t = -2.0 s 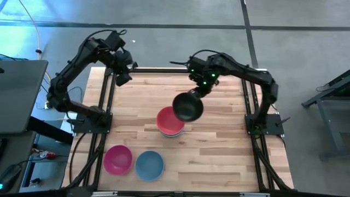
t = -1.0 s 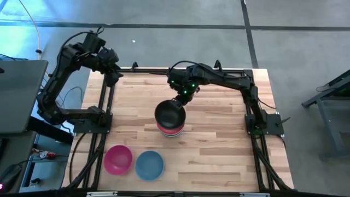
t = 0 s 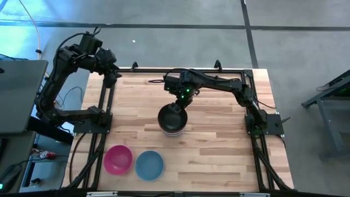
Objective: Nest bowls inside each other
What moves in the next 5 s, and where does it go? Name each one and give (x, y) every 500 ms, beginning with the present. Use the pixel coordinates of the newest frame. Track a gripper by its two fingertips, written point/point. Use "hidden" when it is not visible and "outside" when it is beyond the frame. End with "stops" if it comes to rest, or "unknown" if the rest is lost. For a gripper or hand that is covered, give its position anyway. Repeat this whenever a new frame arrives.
robot's left gripper: (119, 69)/(122, 76) (118, 69)/(120, 76) (118, 70)/(120, 76) (123, 80)/(124, 86) (121, 90)/(123, 96) (119, 109)/(120, 115) (123, 118)/(123, 125) (125, 129)/(124, 137) (125, 138)/(124, 145) (128, 142)/(127, 148) (129, 145)/(128, 150)
robot's right gripper: (182, 108)/(182, 108) (182, 108)/(182, 108) (181, 110)/(184, 107) (183, 108)/(184, 104) (180, 104)/(179, 100) (182, 108)/(179, 104) (190, 100)/(185, 96) (193, 93)/(188, 88) (197, 93)/(192, 88) (206, 93)/(201, 88) (206, 94)/(202, 88)

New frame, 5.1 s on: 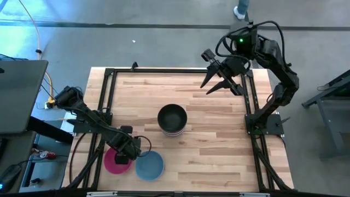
magenta bowl: (118, 159) (122, 157) (128, 142) (136, 129) (151, 119) (165, 109) (170, 110) (172, 112) (172, 112) (172, 115) (169, 118)
blue bowl: (149, 166) (158, 166) stops
robot's left gripper: (128, 145)/(128, 149) (127, 143)/(126, 143) (129, 130)/(129, 131) (136, 113)/(136, 113) (148, 96)/(148, 96) (166, 94)/(166, 94) (168, 99)/(168, 99) (169, 100)/(169, 100) (168, 100)/(168, 100) (169, 103)/(169, 103) (166, 106)/(166, 106)
robot's right gripper: (206, 94)/(202, 88) (207, 94)/(202, 89) (205, 95)/(200, 89) (205, 95)/(200, 90) (207, 89)/(203, 83) (213, 86)/(210, 80) (213, 86)/(210, 80) (213, 87)/(210, 81) (213, 87)/(210, 81) (212, 89)/(209, 83) (209, 89)/(206, 84)

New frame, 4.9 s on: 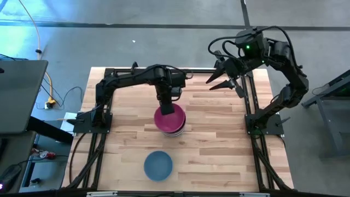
robot's left gripper: (166, 106)/(166, 106) (165, 105)/(165, 105) (165, 105)/(165, 105) (170, 99)/(170, 106) (170, 99)/(170, 102) (169, 102)/(169, 102) (170, 103)/(170, 103) (168, 102)/(167, 105) (158, 126)/(156, 131) (158, 143)/(156, 148) (161, 148)/(159, 153)
robot's right gripper: (209, 89)/(206, 84) (209, 89)/(206, 84) (209, 89)/(206, 84) (210, 90)/(207, 84) (210, 90)/(207, 85) (210, 90)/(207, 85) (210, 90)/(207, 85) (207, 96)/(204, 91) (212, 100)/(209, 96) stops

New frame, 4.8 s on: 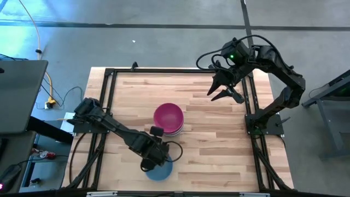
blue bowl: (158, 166) (158, 166) (158, 166) (158, 166) (159, 165) (159, 164) (159, 161) (159, 161) (158, 162) (155, 164) (151, 158)
robot's left gripper: (160, 146)/(158, 150) (161, 150)/(160, 154) (163, 149)/(162, 153) (162, 151)/(161, 156) (161, 154)/(160, 158) (162, 154)/(161, 158) (162, 149)/(162, 154) (162, 144)/(161, 148) (160, 148)/(160, 150) (157, 149)/(157, 149) (155, 142)/(155, 142)

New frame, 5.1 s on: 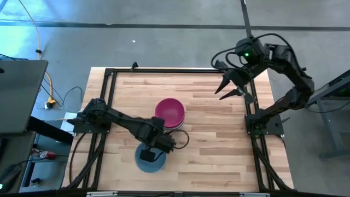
blue bowl: (150, 157) (154, 142) (162, 117) (167, 113) (169, 110) (168, 109) (168, 109) (169, 110) stops
robot's left gripper: (156, 140)/(156, 140) (159, 123)/(159, 123) (167, 95)/(167, 95) (173, 92)/(173, 92) (170, 96)/(170, 97) (170, 94)/(170, 94) (169, 95)/(169, 95) (171, 99)/(171, 99) (174, 98)/(173, 100) (169, 90)/(168, 97) (140, 81)/(137, 90)
robot's right gripper: (219, 99)/(215, 95) (238, 105)/(233, 100) (240, 105)/(236, 99) (232, 106)/(228, 101) (233, 102)/(230, 98) (232, 101)/(229, 96) (233, 102)/(229, 97) (230, 105)/(226, 100) (229, 105)/(225, 100) (229, 105)/(225, 100) (226, 101)/(222, 96)

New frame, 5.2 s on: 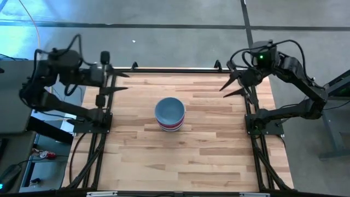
robot's left gripper: (131, 77)/(130, 87) (117, 73)/(118, 83) (115, 69)/(119, 77) (130, 81)/(133, 88) (135, 93)/(137, 100) (133, 102)/(134, 109) (133, 106)/(134, 114) (131, 116)/(130, 124) (132, 114)/(132, 120) (137, 109)/(136, 115) (138, 113)/(137, 118)
robot's right gripper: (223, 97)/(219, 92) (224, 91)/(221, 85) (226, 93)/(223, 87) (227, 96)/(224, 90) (227, 96)/(224, 90) (227, 96)/(224, 91) (227, 96)/(224, 91) (223, 97)/(219, 92) (222, 96)/(219, 91) stops

